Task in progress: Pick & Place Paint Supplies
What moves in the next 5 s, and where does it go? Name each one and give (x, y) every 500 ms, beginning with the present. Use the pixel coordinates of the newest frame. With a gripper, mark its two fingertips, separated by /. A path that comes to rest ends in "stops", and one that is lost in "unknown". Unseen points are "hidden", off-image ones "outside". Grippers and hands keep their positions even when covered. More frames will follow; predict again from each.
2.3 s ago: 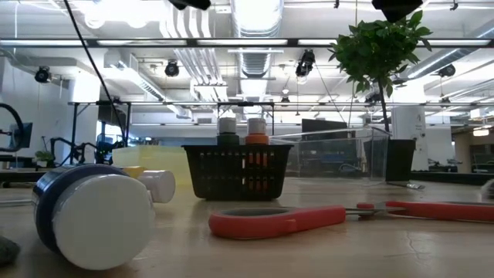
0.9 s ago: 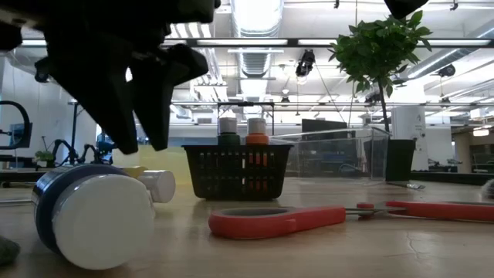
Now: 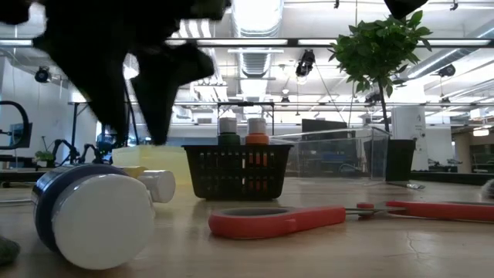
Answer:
yellow paint bottle: (127, 184) (127, 184) (127, 184) (126, 183) (121, 180) (105, 140) (113, 112) (146, 112) (176, 92) (202, 84) (219, 92)
robot's left gripper: (158, 144)/(119, 142) (170, 147)/(130, 150) (185, 165)/(149, 174) (174, 184)/(139, 196) (163, 197)/(143, 204) (153, 133)/(133, 131) (161, 86)/(159, 83) (154, 105)/(155, 104) (175, 73)/(176, 67) (221, 55)/(224, 48) (227, 65)/(230, 58)
robot's right gripper: outside outside outside outside outside outside/(396, 1) outside outside outside stops

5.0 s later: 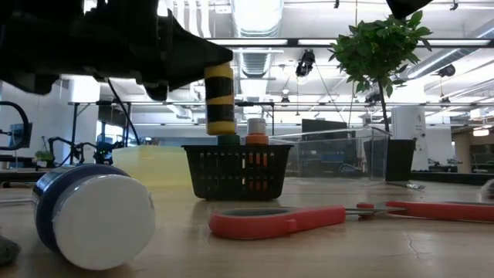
yellow paint bottle: (219, 92) (234, 106) (249, 120) (258, 130) (259, 136) (258, 146) (257, 150) stops
robot's left gripper: (227, 65)/(230, 58) (258, 81)/(264, 74) (261, 90)/(267, 84) (267, 96)/(273, 90) (264, 102)/(271, 96) (263, 110)/(270, 105) (262, 118)/(270, 114) (258, 127)/(272, 118) (259, 125)/(271, 117) (260, 124)/(271, 116) (263, 113)/(273, 105)
robot's right gripper: outside outside outside outside outside outside outside outside outside outside/(397, 0) outside/(398, 3)

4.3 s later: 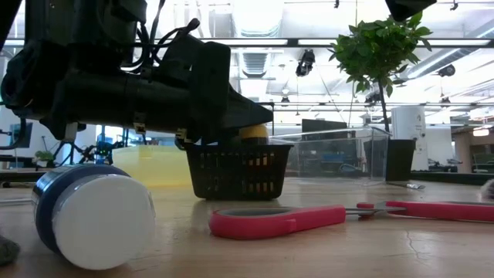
robot's left gripper: (260, 124)/(271, 117) (262, 117)/(272, 109) (263, 110)/(273, 102) (263, 96)/(273, 87) (244, 43)/(250, 31) outside outside (158, 42)/outside (193, 98)/(30, 105) (175, 196)/(10, 231) (185, 217)/(33, 249)
robot's right gripper: outside outside/(398, 3) outside/(398, 3) outside/(399, 2) outside/(399, 3) outside outside outside stops

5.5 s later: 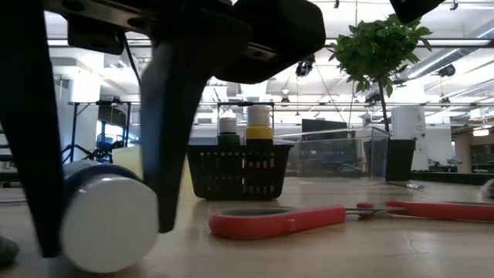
dark blue paint bottle: (103, 216) (122, 161) (178, 22) (165, 42) (184, 69) (202, 97) (212, 118) (217, 132) (222, 141) (225, 148) (222, 149)
robot's left gripper: (149, 226)/(71, 241) (194, 129)/(146, 131) outside (171, 13)/(168, 4) (195, 28)/(196, 17) (213, 61)/(217, 53) (217, 84)/(223, 78) (221, 94)/(227, 88) (225, 107)/(231, 102) (228, 115)/(235, 110) (228, 121)/(234, 117)

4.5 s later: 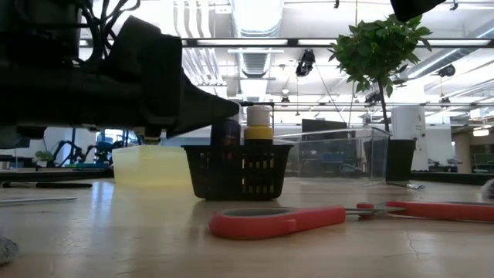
robot's left gripper: (228, 115)/(235, 110) (228, 121)/(234, 117) (224, 121)/(238, 111) (212, 47)/(223, 35) (116, 17)/outside (2, 96)/outside (12, 128)/outside (32, 147)/(18, 148) (31, 172)/(19, 175) (55, 173)/(43, 175) (64, 180)/(53, 182)

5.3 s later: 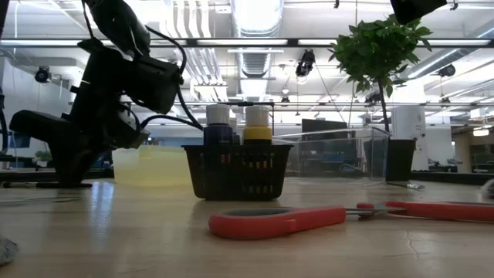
black-handled paintbrush: (47, 185) (49, 185) (45, 186) (41, 187) (36, 189) (35, 188) (34, 187) (16, 185) (75, 139) (149, 87) (174, 106)
robot's left gripper: (73, 184)/(62, 186) (74, 187)/(65, 189) (68, 187)/(68, 187) (88, 167)/(88, 167) (17, 164)/(7, 164) outside outside outside (44, 155)/(44, 155) (123, 116)/(123, 116) (157, 117)/(157, 117)

